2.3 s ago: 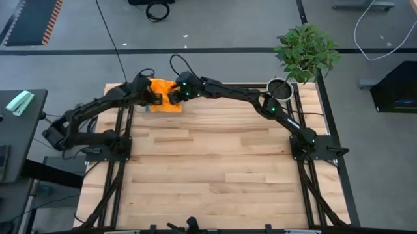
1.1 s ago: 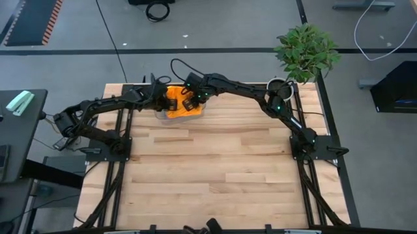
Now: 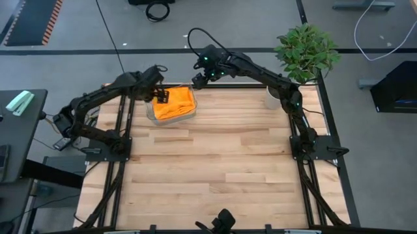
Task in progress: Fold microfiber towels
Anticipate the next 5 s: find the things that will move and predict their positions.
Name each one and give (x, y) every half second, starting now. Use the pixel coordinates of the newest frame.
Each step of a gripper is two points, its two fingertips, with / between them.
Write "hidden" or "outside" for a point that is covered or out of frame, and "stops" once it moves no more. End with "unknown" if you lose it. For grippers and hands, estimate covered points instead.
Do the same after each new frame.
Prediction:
orange microfiber towel: (173, 103) (172, 103) (172, 103) (171, 103) (174, 104) (176, 104) (176, 104) (177, 103) (180, 101) (184, 99) (186, 98)
clear plastic container: (171, 105) (171, 105) (170, 105) (169, 105) (173, 105) (175, 105) (174, 105) (175, 105) (179, 103) (182, 101) (184, 100)
robot's left gripper: (149, 99)/(161, 101) (162, 98)/(167, 99) (161, 97)/(161, 97) (156, 94)/(156, 94) (158, 87)/(158, 87) (168, 110)/(169, 110) (164, 99)/(165, 99) (139, 114)/(140, 114) (149, 103)/(150, 103) (159, 92)/(159, 92) (155, 85)/(155, 85)
robot's right gripper: (197, 81)/(205, 76) (192, 93)/(198, 87) (182, 98)/(182, 98) (186, 107)/(186, 107) (185, 99)/(185, 99) (189, 92)/(189, 92) (193, 91)/(193, 91) (213, 91)/(213, 91) (217, 104)/(217, 104) (219, 98)/(219, 98) (222, 97)/(222, 97)

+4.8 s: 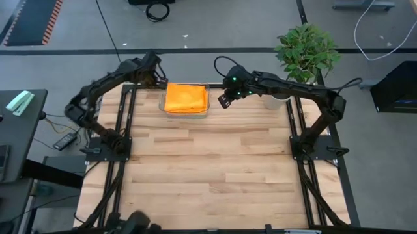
robot's left gripper: (155, 86)/(155, 86) (167, 98)/(168, 98) (165, 117)/(165, 118) (164, 124)/(164, 124) (164, 124)/(164, 124) (164, 128)/(164, 129) stops
robot's right gripper: (223, 97)/(223, 97) (218, 106)/(218, 106) (230, 123)/(230, 123) (242, 130)/(242, 130) (251, 128)/(251, 128) stops

